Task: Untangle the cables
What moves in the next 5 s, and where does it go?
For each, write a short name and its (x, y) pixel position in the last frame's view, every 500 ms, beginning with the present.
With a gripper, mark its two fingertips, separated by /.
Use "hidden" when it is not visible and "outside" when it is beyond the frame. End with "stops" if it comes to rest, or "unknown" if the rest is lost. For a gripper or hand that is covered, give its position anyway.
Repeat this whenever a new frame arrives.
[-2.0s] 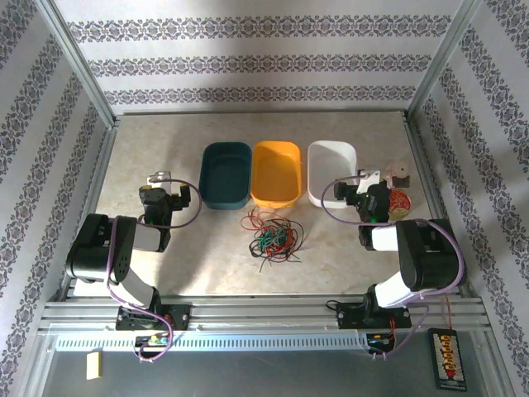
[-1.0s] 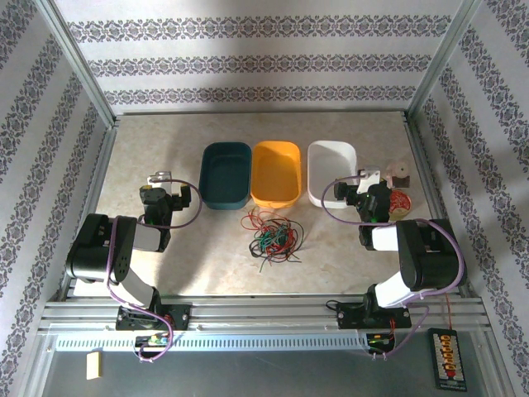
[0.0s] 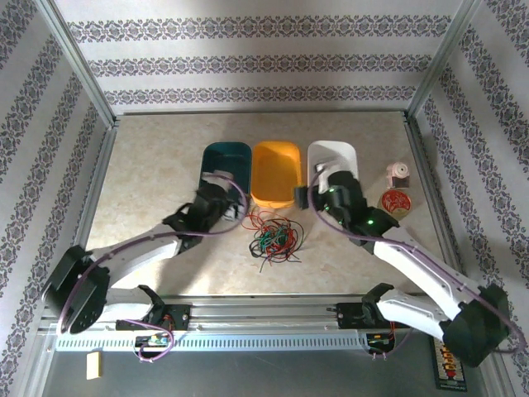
tangle of black, green and red cables: (276, 240) (276, 240) (276, 240) (281, 236) (285, 232) (286, 229) (283, 230) (279, 231) (274, 231) stops
red cable: (260, 222) (260, 222) (262, 222) (271, 219) (279, 216) (291, 213) (307, 204) (326, 183) (348, 147) (353, 140) (335, 169)
red cable: (278, 235) (278, 235) (278, 235) (282, 231) (286, 227) (288, 225) (288, 226) (285, 226) (280, 225) stops
red cable: (279, 241) (279, 241) (279, 241) (282, 237) (285, 233) (286, 230) (283, 231) (278, 232) (273, 231) stops
robot's left gripper: (214, 190)/(243, 196) (244, 213)/(268, 229) (245, 215)/(268, 232) (245, 216)/(268, 233) (262, 219)/(280, 235) (282, 212)/(295, 224) (289, 218)/(290, 219) (268, 220)/(269, 221) (262, 219)/(264, 220) stops
robot's right gripper: (300, 185)/(326, 179) (280, 218)/(289, 215) (277, 215)/(283, 214) (284, 203)/(284, 203) (285, 198)/(286, 198) (293, 197)/(294, 197) (315, 193)/(315, 193) (365, 180)/(365, 180) (390, 122)/(391, 122) (372, 116)/(373, 116) (347, 158)/(347, 158)

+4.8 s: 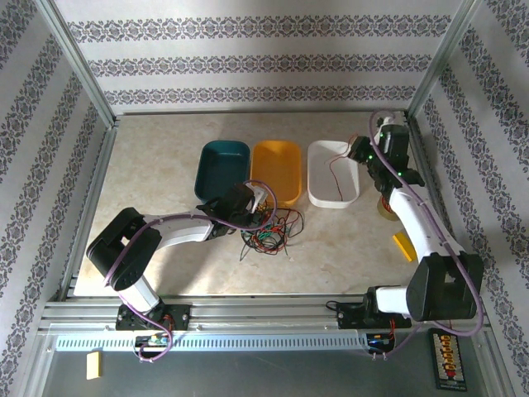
red cable: (340, 163) (327, 178) (329, 177) stops
robot's right gripper: (356, 142)/(356, 142) (337, 178)/(337, 178) (330, 169)/(345, 174) (281, 197)/(288, 196) (264, 222)/(274, 219) (273, 229)/(284, 225) (275, 230)/(287, 229) (272, 231)/(283, 230) (267, 232)/(280, 225) (267, 235)/(279, 225) (274, 227)/(274, 227)

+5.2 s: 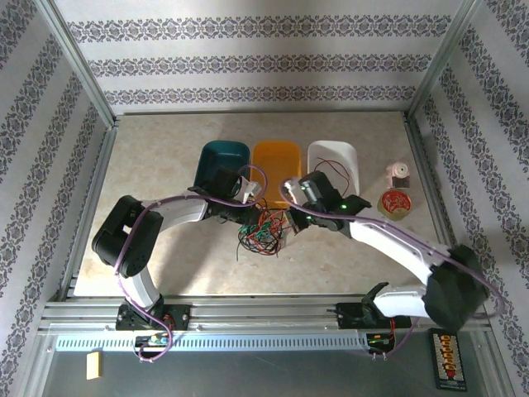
red cable: (272, 223) (273, 223) (272, 223) (272, 223) (284, 217) (285, 218) (283, 220) (280, 222) stops
robot's right gripper: (288, 214)/(288, 214) (324, 184)/(331, 183) (276, 225)/(288, 220) (278, 213)/(278, 213) (311, 193)/(311, 193) (317, 205)/(322, 205) (319, 195)/(338, 196) (282, 218)/(298, 214) (296, 220)/(311, 220) (295, 227)/(307, 227) (305, 219)/(305, 219)

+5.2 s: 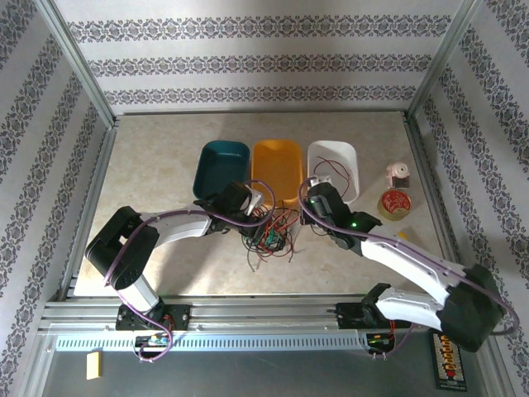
tangle of black, green and red cables: (269, 235) (281, 227) (285, 229) (286, 229) (286, 228) (285, 227) (283, 228) (282, 229) stops
red cable: (281, 222) (293, 211) (294, 208) (297, 205) (304, 204) (311, 202) (324, 200) (339, 198) (352, 192) (349, 172) (343, 170)
red cable: (270, 232) (279, 224) (281, 224) (281, 222) (278, 220) (275, 218) (269, 219) (261, 222) (256, 225) (260, 227) (262, 227)
robot's left gripper: (249, 220)/(261, 227) (257, 213)/(269, 220) (247, 208)/(268, 223) (257, 211)/(271, 222) (273, 209)/(279, 213) (266, 208)/(266, 208) (236, 215)/(236, 215) (220, 217)/(220, 217) (217, 215)/(217, 215) (241, 214)/(241, 214) (253, 208)/(253, 208)
robot's right gripper: (308, 200)/(308, 200) (319, 184)/(320, 184) (314, 177)/(314, 177) (307, 181)/(307, 181) (308, 182)/(308, 182) (330, 183)/(330, 183) (356, 195)/(356, 195) (362, 197)/(362, 197) (399, 188)/(399, 188) (396, 162)/(396, 162) (372, 143)/(372, 143)

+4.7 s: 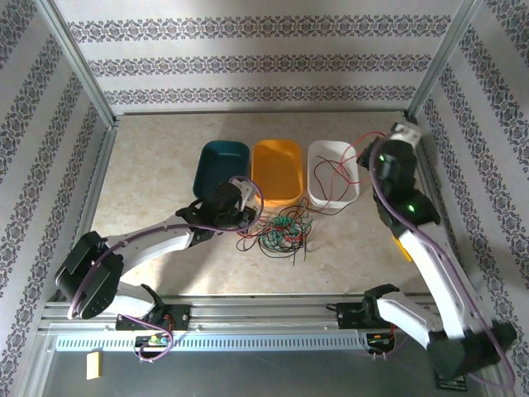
red cable: (348, 165) (342, 172) (342, 171) (330, 171) stops
robot's left gripper: (253, 213)/(253, 213) (252, 208)/(252, 208) (253, 208)/(253, 208) (253, 208)/(253, 208) (254, 207)/(254, 207) (253, 207)/(253, 207) (253, 207)/(253, 207) (253, 205)/(253, 205) (251, 207)/(251, 207) (249, 206)/(249, 206) (245, 204)/(245, 204)
robot's right gripper: (381, 140)/(382, 140) (379, 146)/(379, 146) (387, 141)/(387, 141) (359, 141)/(360, 141) (361, 158)/(361, 159) (338, 156)/(347, 159) (338, 143)/(354, 148) (279, 220)/(291, 216) (271, 226)/(281, 222) (269, 227)/(276, 224) (267, 228)/(275, 225)

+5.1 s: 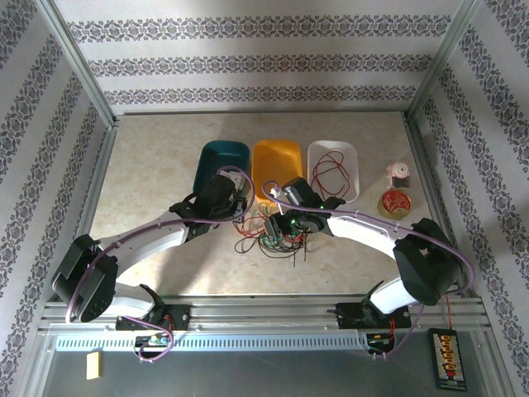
red cable: (259, 225) (260, 224) (274, 202) (318, 174) (342, 161) (338, 170) (334, 177) stops
robot's left gripper: (243, 203)/(243, 203) (236, 204)/(236, 204) (235, 206)/(235, 206) (237, 211)/(237, 211) (238, 211)/(238, 211) (238, 211)/(238, 211) (238, 211)/(238, 211) (238, 211)/(238, 211) (239, 212)/(239, 212) (235, 212)/(235, 212) (232, 213)/(232, 213)
robot's right gripper: (267, 228)/(275, 224) (271, 219)/(272, 219) (291, 187)/(291, 187) (332, 148)/(332, 148) (348, 148)/(349, 148) (328, 172)/(334, 175) (318, 169)/(330, 173) (343, 185)/(357, 192) (279, 221)/(291, 218) (258, 229)/(271, 219) (262, 234)/(269, 228)

